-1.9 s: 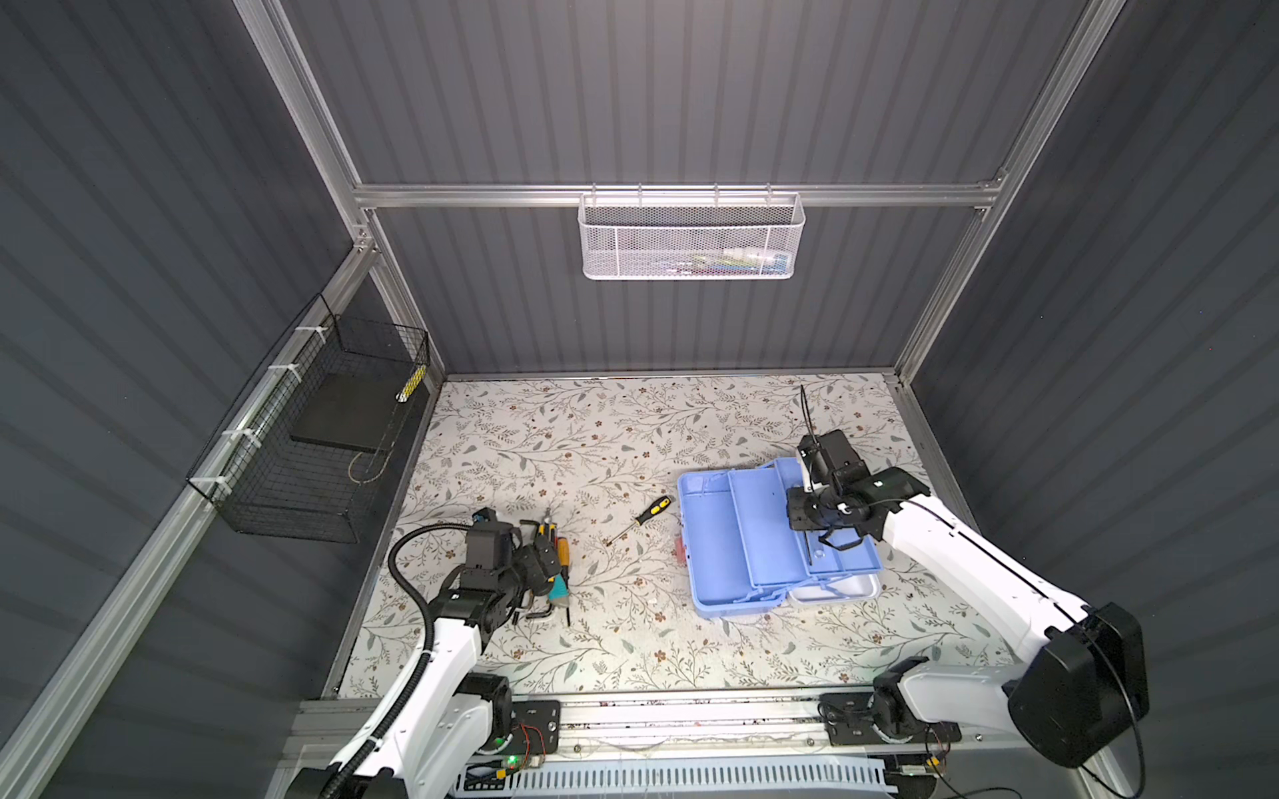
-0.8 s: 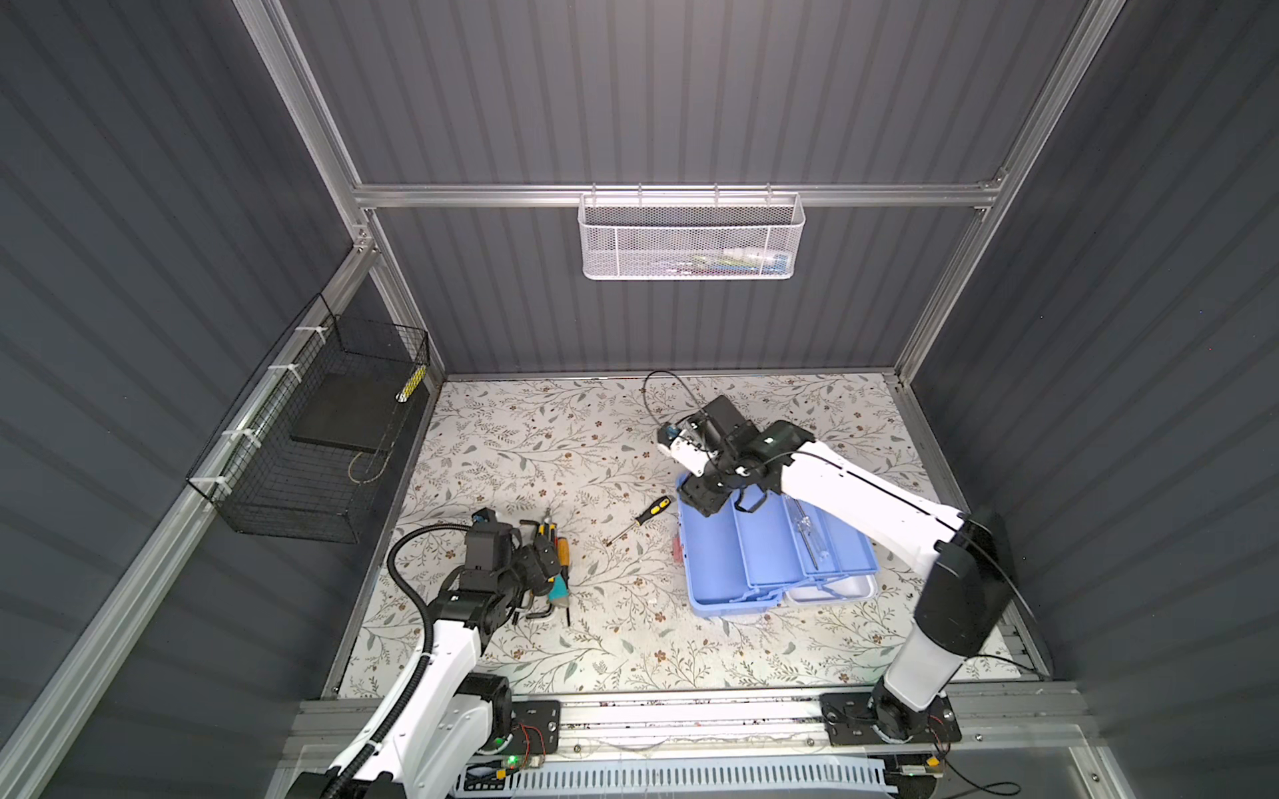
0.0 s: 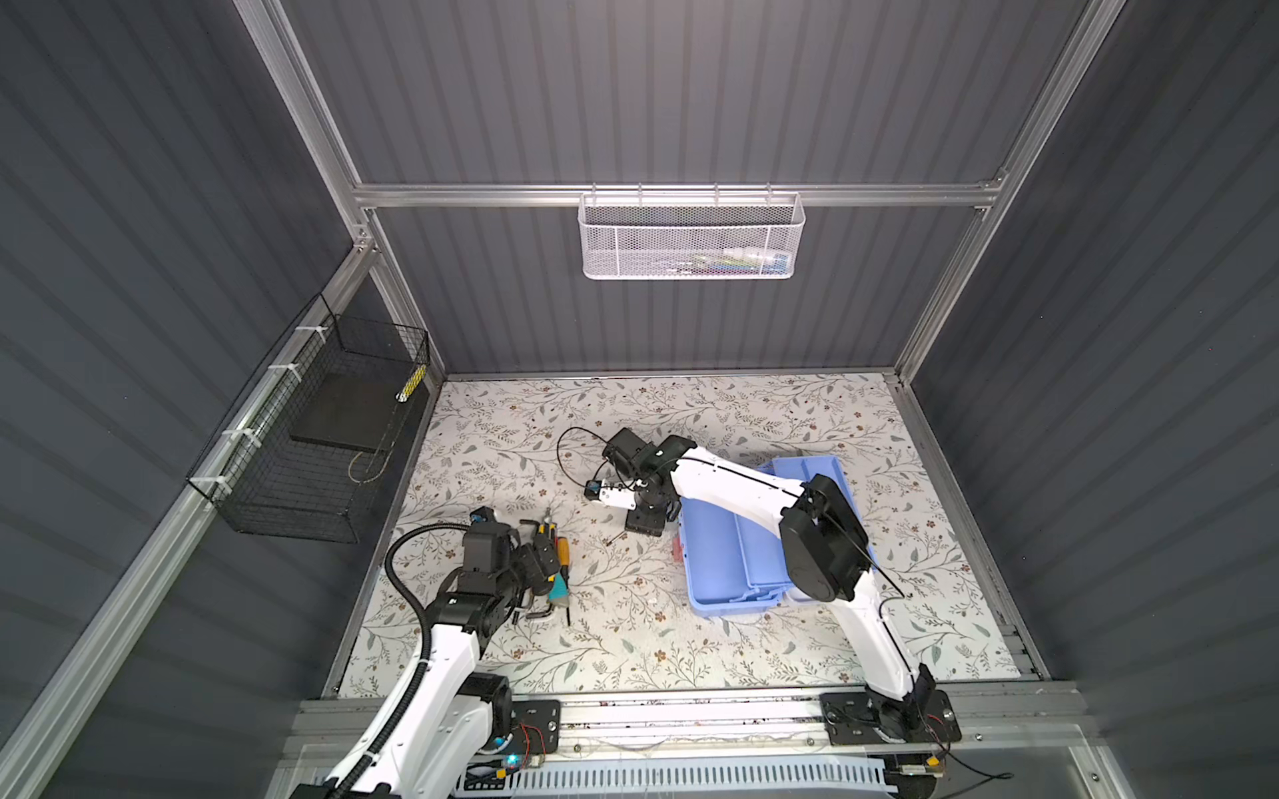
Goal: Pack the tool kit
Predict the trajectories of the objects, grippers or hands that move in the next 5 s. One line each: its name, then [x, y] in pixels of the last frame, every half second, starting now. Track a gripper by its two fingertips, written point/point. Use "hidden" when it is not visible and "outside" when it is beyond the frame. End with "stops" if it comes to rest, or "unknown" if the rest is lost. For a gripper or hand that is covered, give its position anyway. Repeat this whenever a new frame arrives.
yellow and black screwdriver: [639, 519] hidden [636, 519] [637, 527] hidden hidden hidden [835, 501] [837, 506] [837, 507] hidden
robot's right gripper: [639, 533]/[644, 501] [636, 531]/[639, 500] [631, 521]/[634, 502] [631, 536]/[636, 518] [642, 541]/[647, 527] [636, 530]/[640, 523] [717, 471]/[725, 466] [824, 499]/[835, 497] [830, 515]/[840, 513] [825, 518]/[844, 515] [748, 484]/[771, 476]

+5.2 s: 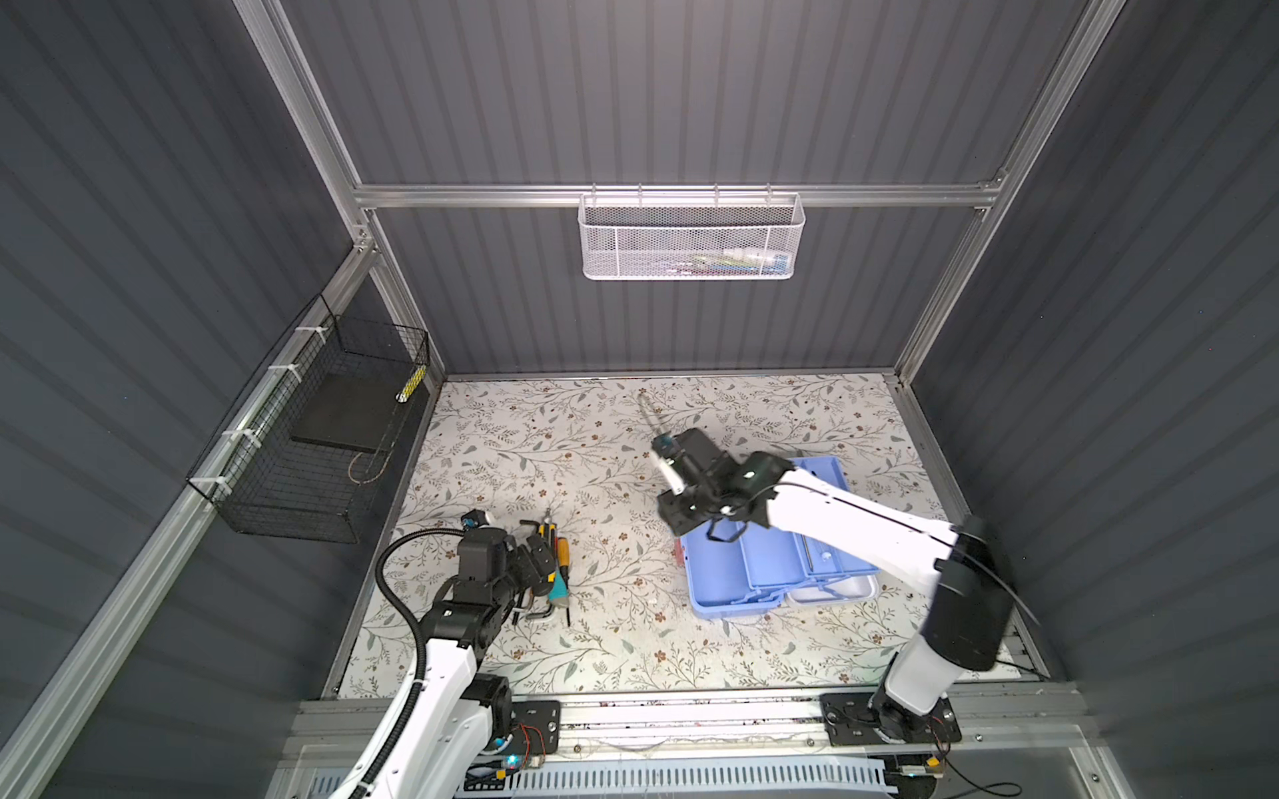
orange-handled screwdriver: [566, 579] [566, 579] [566, 579] [569, 578] [590, 565] [629, 553] [717, 526] [805, 503] [815, 507] [824, 510] [827, 511]
robot's right gripper: [659, 514]/[678, 504] [561, 538]/[578, 529] [553, 554]/[569, 544] [554, 557]/[569, 548] [569, 549]/[578, 541] [586, 535]/[594, 529] [669, 465]/[678, 461] [790, 468]/[801, 467] [821, 481]/[832, 481] stops

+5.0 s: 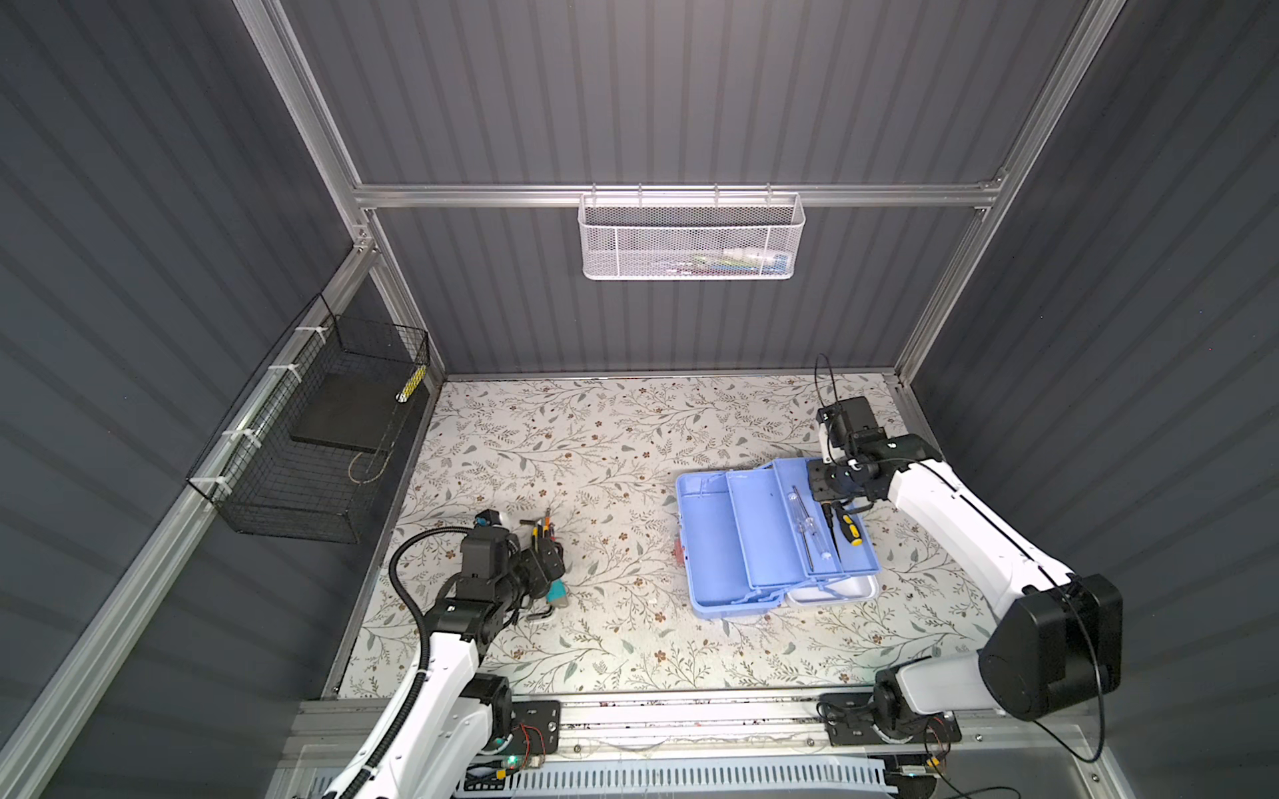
black and yellow utility knife: [542, 555] [543, 555] [552, 553] [566, 547] [573, 547] [574, 547] [575, 547] [577, 546] [605, 525] [652, 491] [735, 501]
robot's left gripper: [517, 568]/[560, 547] [524, 566]/[565, 541] [548, 557]/[589, 537] [540, 542]/[585, 523] [486, 552]/[535, 523] [458, 580]/[506, 543] [458, 582]/[506, 545] [456, 581]/[505, 545] [465, 576]/[514, 543] [490, 568]/[538, 540] [502, 559]/[549, 535]
robot's right gripper: [814, 484]/[836, 481] [786, 477]/[806, 478] [774, 485]/[793, 486] [704, 500]/[726, 493] [588, 541]/[615, 526] [562, 567]/[588, 546] [567, 569]/[591, 549] [572, 565]/[589, 549] [590, 554]/[605, 541] [645, 499]/[664, 491] [729, 503]/[749, 499]

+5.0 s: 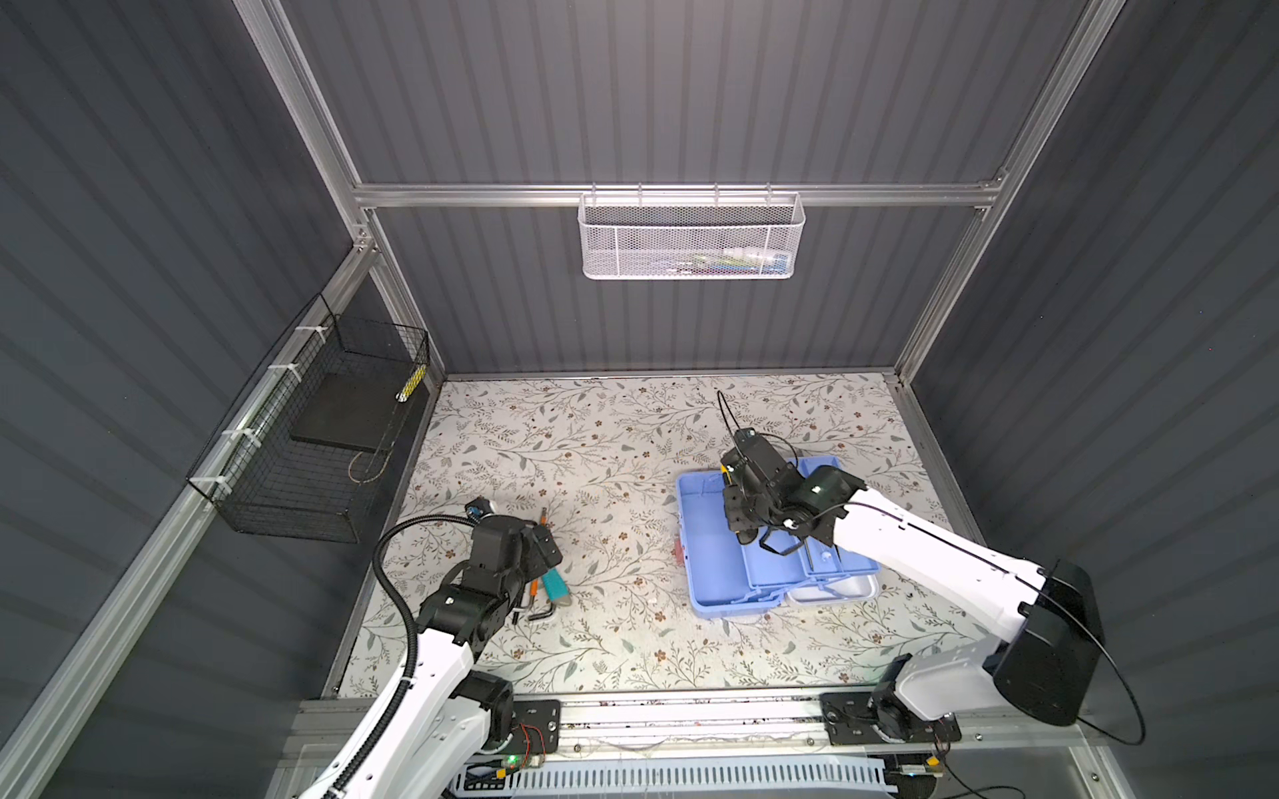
black and yellow utility knife: [735, 501] [753, 517] stops
teal utility knife: [550, 569] [550, 569] [550, 569] [550, 569] [551, 569] [557, 569] [567, 568] [576, 568] stops
robot's left gripper: [502, 559]/[549, 535] [512, 561]/[558, 538] [515, 566]/[561, 544] [523, 565]/[567, 543] [534, 568]/[576, 545] [546, 560]/[586, 537] [568, 562]/[609, 543] [499, 553]/[543, 523] [483, 576]/[527, 542] [481, 585]/[526, 550] [482, 588]/[526, 553]
robot's right gripper: [729, 503]/[749, 499] [748, 519]/[768, 516] [745, 528]/[765, 525] [740, 521]/[769, 517] [734, 507]/[762, 504] [733, 514]/[761, 511] [718, 522]/[746, 517] [618, 516]/[645, 507] [568, 568]/[595, 551] [564, 577]/[590, 559] [564, 583]/[589, 562]

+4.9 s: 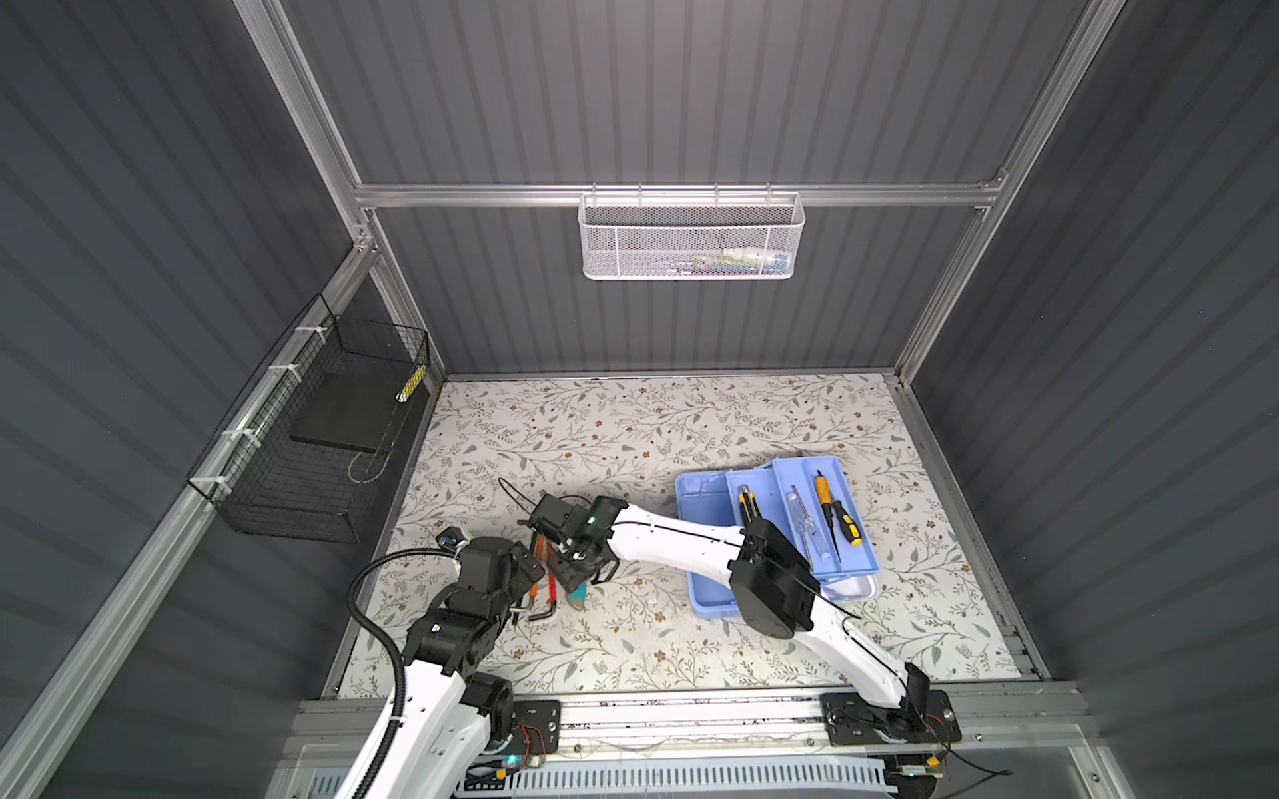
teal utility knife: [580, 567] [586, 567] [587, 566] [591, 558] [606, 533] [673, 507] [746, 510] [771, 523] stops
robot's left gripper: [481, 588]/[526, 553] [482, 589]/[526, 554] [484, 586]/[528, 552] [485, 583]/[530, 550] [490, 576]/[535, 545] [501, 567]/[545, 538] [505, 562]/[550, 537] [508, 560]/[554, 537] [509, 561]/[555, 539] [511, 560]/[557, 538] [522, 558]/[567, 537]
robot's right gripper: [561, 581]/[586, 560] [582, 586]/[604, 567] [580, 582]/[601, 564] [582, 574]/[597, 562] [598, 556]/[609, 547] [662, 501]/[676, 495] [748, 516]/[763, 514] [760, 524]/[776, 521] [758, 521]/[779, 517] [751, 515]/[772, 512] [728, 510]/[745, 508]

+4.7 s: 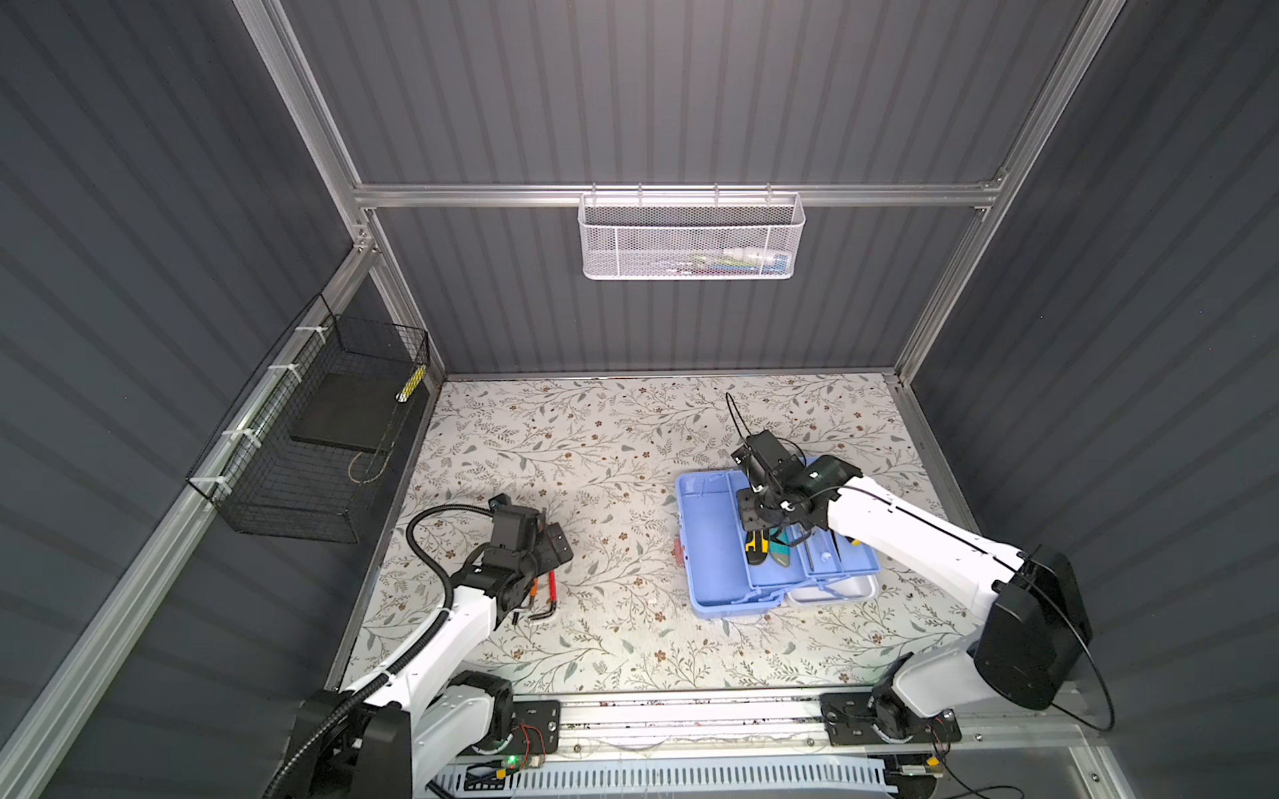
red hex key: [552, 571] [552, 571] [572, 575] [592, 579] [594, 579] [594, 579] [594, 579] [594, 579] [598, 578] [610, 575] [620, 573]
orange hex key: [538, 561] [538, 561] [562, 563] [586, 565] [589, 565] [589, 565] [589, 565] [582, 565] stops
black hex key: [526, 569] [526, 569] [548, 573] [570, 577] [574, 577] [574, 577] [574, 577] [567, 575] stops
robot's left gripper: [516, 558]/[561, 537] [524, 560]/[569, 539] [536, 557]/[576, 533] [576, 561]/[615, 539] [523, 545]/[569, 520] [494, 565]/[543, 537] [492, 567]/[542, 539] [491, 568]/[541, 541] [496, 574]/[546, 547] stops
robot's right gripper: [747, 511]/[765, 508] [721, 507]/[737, 504] [713, 502]/[730, 499] [682, 503]/[698, 499] [606, 560]/[623, 552] [586, 578]/[607, 567] [584, 584]/[605, 571] [581, 575]/[597, 563] [596, 569]/[605, 561] [601, 569]/[616, 557] [612, 568]/[616, 564]

